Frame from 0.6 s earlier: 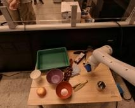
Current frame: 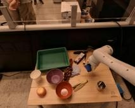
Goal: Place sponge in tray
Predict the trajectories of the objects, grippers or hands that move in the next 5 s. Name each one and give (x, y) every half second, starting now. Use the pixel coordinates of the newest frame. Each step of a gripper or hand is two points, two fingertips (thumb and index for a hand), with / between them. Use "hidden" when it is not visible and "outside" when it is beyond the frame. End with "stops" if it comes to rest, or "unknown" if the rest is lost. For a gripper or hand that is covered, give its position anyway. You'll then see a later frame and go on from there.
blue sponge: (88, 68) (86, 67) (85, 66) (83, 66) (81, 65) (79, 64) (78, 64) (76, 63) (74, 62) (73, 62) (73, 61)
human hand: (16, 9)/(12, 10) (15, 9)/(11, 9) (14, 8)/(10, 9) (13, 8)/(9, 9) (12, 7)/(8, 8) (10, 7)/(7, 8) (9, 6)/(6, 7) (8, 6)/(5, 7) (7, 5)/(4, 6) (7, 5)/(3, 6) (9, 5)/(6, 6)
robot's right gripper: (89, 66)/(88, 64) (83, 63)/(82, 61) (77, 60)/(75, 59) (71, 59)/(70, 59) (67, 59)/(66, 58) (69, 59)/(67, 59) (69, 60)/(68, 59) (70, 60)/(68, 59) (72, 60)/(71, 59) (74, 60)/(72, 59) (74, 60)/(73, 59)

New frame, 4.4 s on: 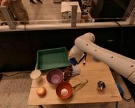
blue sponge: (73, 62) (73, 61) (74, 61) (74, 61) (75, 61) (70, 58) (65, 57) (62, 58) (60, 59) (59, 60) (58, 60)
human hand: (6, 5)/(3, 6) (8, 5)/(5, 6) (11, 6)/(7, 7) (13, 6)/(10, 7) (15, 6)/(12, 7) (17, 6)/(14, 7) (13, 5)/(9, 6) (14, 6)/(11, 7) (14, 6)/(10, 7) (13, 6)/(10, 8) (12, 6)/(8, 7)
robot's right gripper: (73, 60)/(71, 59) (74, 60)/(73, 59) (75, 60)/(74, 59) (76, 60)/(74, 60) (74, 59)/(73, 59) (69, 56)/(67, 56) (64, 56)/(63, 55) (60, 57)/(58, 57) (59, 58)/(57, 58) (58, 59)/(56, 58) (61, 60)/(52, 58)

